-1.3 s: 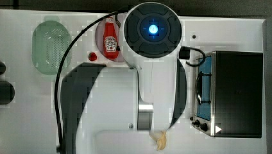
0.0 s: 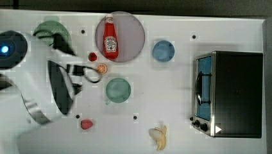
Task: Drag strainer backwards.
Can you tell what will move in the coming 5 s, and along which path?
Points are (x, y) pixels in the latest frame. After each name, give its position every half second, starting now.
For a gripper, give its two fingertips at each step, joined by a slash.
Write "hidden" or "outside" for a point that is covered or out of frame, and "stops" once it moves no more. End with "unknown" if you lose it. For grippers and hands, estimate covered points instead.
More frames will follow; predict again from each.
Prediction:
green oval strainer: (52, 48) (52, 48) (52, 48) (52, 48) (49, 56) (50, 65) (52, 74) (54, 82) (54, 93) (54, 103) (53, 111)
gripper: (74, 85)/(60, 65) (54, 87)/(47, 68) (42, 66)/(40, 46) (62, 64)/(62, 47) (59, 73)/(59, 57) (56, 82)/(55, 65) (56, 93)/(54, 76) (57, 104)/(54, 87) (52, 116)/(49, 99) (49, 126)/(46, 109) (51, 136)/(48, 119)

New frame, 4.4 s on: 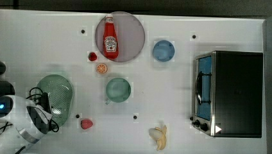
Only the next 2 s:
green oval strainer: (54, 101) (53, 109) (53, 117) stops
gripper: (50, 125)/(47, 108) (51, 134)/(48, 117) (47, 141)/(44, 124) (41, 135)/(36, 117) (46, 99)/(42, 76)

